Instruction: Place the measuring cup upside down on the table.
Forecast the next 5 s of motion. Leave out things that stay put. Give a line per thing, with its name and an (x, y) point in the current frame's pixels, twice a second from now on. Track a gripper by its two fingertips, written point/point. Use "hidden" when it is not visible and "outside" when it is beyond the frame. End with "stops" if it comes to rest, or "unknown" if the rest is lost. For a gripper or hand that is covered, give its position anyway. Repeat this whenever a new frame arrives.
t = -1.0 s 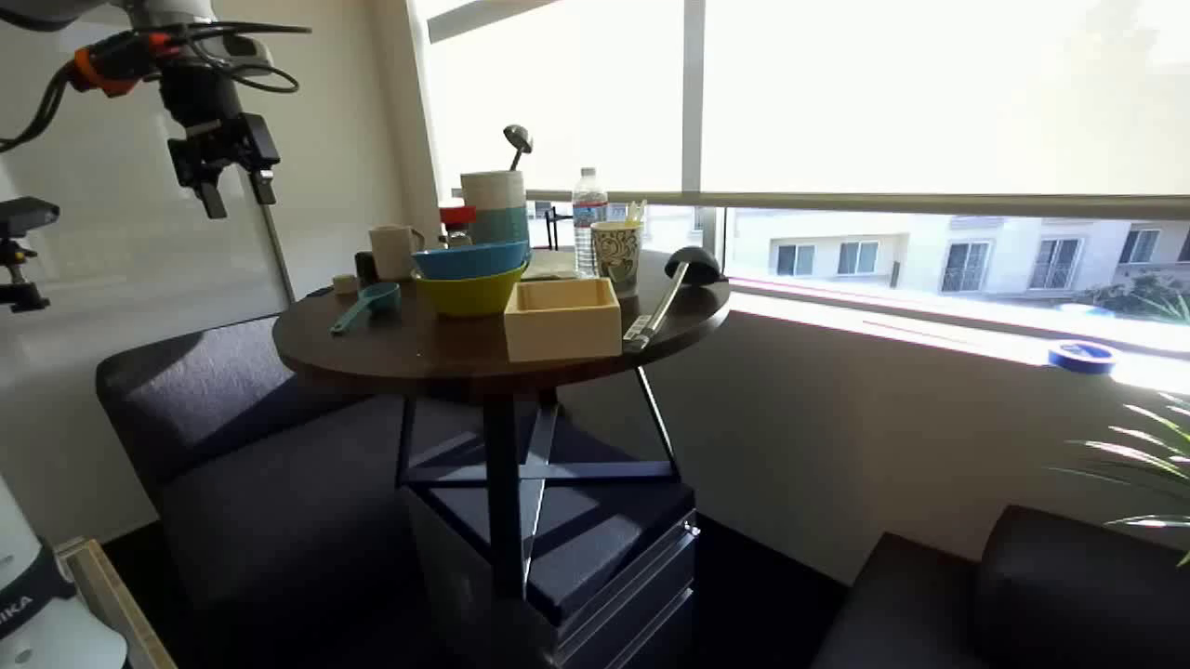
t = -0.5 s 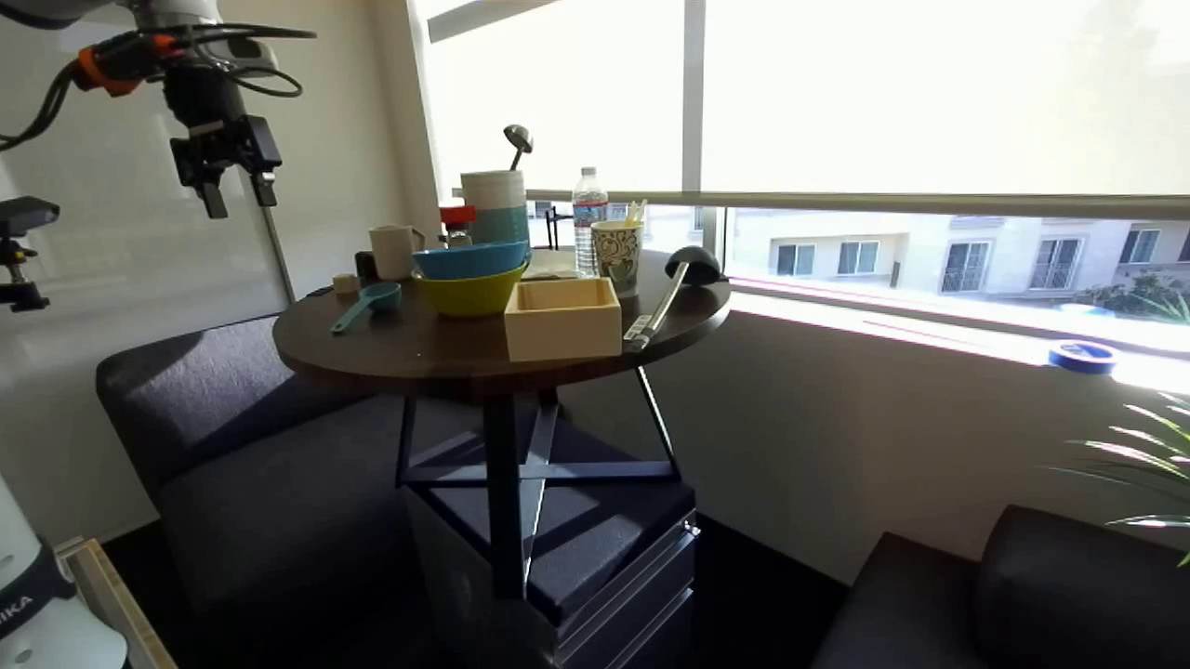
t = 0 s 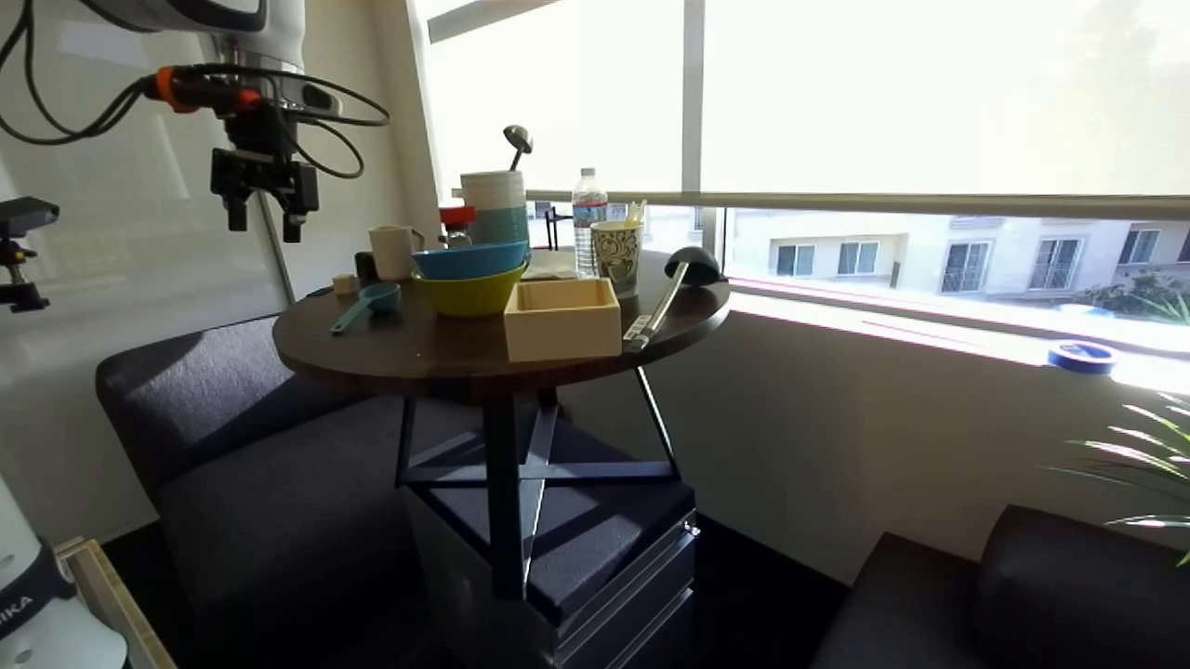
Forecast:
gripper: (292, 241)/(243, 231) (332, 280)/(286, 260) (355, 297)/(312, 275) (369, 313)/(328, 291) (363, 321)/(340, 308) (357, 317)/(352, 314) (347, 306)/(343, 304) (333, 303)/(329, 303) (339, 317)/(335, 318) stops

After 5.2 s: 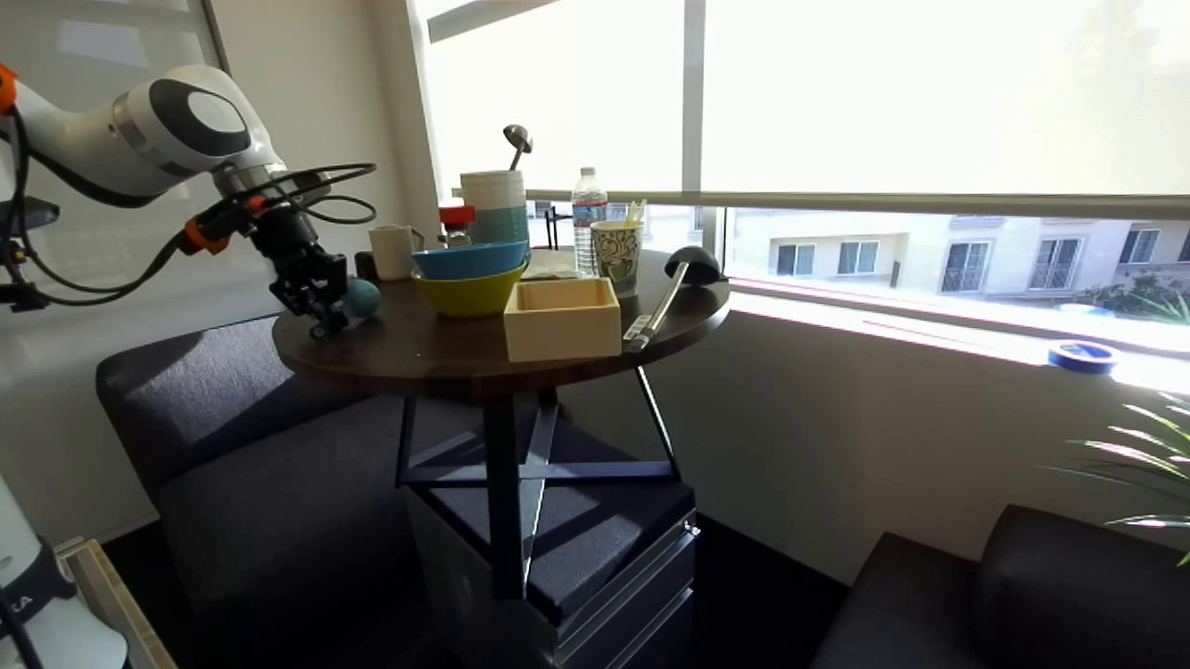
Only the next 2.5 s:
gripper: (343, 325)/(336, 328) (347, 324)/(334, 330) (358, 309)/(325, 322) (359, 282)/(322, 293) (339, 260)/(299, 262) (332, 252)/(290, 251)

